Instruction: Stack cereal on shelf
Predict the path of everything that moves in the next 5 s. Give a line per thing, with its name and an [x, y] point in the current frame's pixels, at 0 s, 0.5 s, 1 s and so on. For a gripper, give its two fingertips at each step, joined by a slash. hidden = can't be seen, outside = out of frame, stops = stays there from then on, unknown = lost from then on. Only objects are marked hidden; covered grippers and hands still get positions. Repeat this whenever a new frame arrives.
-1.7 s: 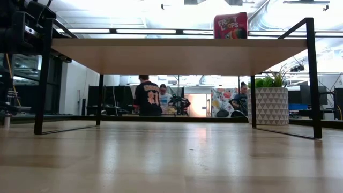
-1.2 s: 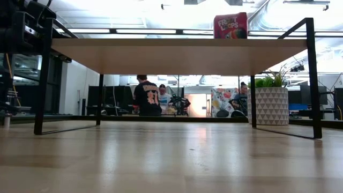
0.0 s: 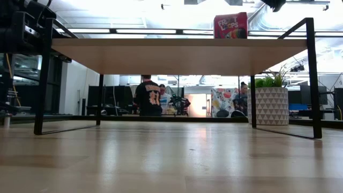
robot's right gripper: outside outside outside [240, 19]/[240, 20] [238, 27]/[238, 27] [238, 36]/[238, 36] [243, 34]/[243, 34] [254, 24]/[254, 24] [257, 12]/[257, 12] [258, 11]/[258, 11] [257, 9]/[257, 9]

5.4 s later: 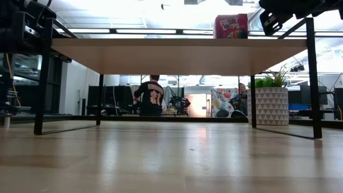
robot's left gripper: [88, 45]/[88, 45] [88, 45]/[88, 45] [88, 45]/[88, 45] [88, 45]/[88, 45] [84, 9]/[84, 9] outside outside outside outside outside outside
robot's right gripper: [257, 8]/[257, 8] [256, 4]/[256, 4] outside outside outside outside outside outside outside outside outside

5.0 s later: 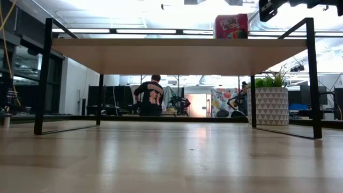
red Froot Loops cereal box: hidden hidden hidden hidden hidden hidden hidden hidden [215, 1] [221, 7] [216, 11]

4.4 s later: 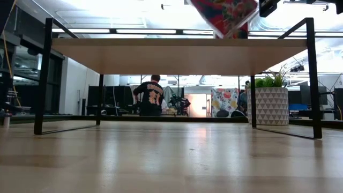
red Froot Loops cereal box: [222, 6] [217, 10] [213, 13] [208, 16] [212, 13] [216, 11] [218, 16] [219, 19] stops
robot's left gripper: outside outside [212, 21]/[214, 16] [211, 6]/outside [210, 3]/outside [212, 3]/outside [212, 3]/outside [210, 6]/outside outside outside [172, 7]/outside

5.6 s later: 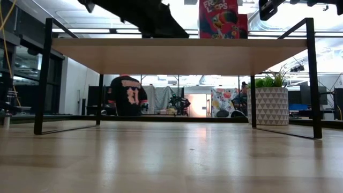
red Froot Loops cereal box: [219, 19] [219, 19] [221, 19] [223, 19] [227, 19] [232, 20] [235, 20] [237, 20] stops
robot's left gripper: [185, 37]/[186, 36] [190, 32]/[190, 32] [192, 28]/[192, 28] [205, 44]/[205, 44] [209, 43]/[209, 43] [208, 44]/[208, 44] [211, 37]/[211, 37] [211, 34]/[211, 34] [210, 33]/[210, 33] [205, 22]/[205, 22] [208, 20]/[208, 20]

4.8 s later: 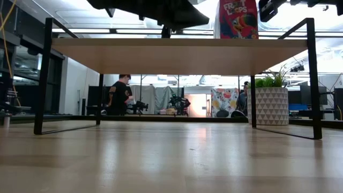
robot's left gripper: [206, 20]/[206, 20] [217, 20]/[217, 20] [198, 3]/[198, 3] outside outside outside outside outside stops

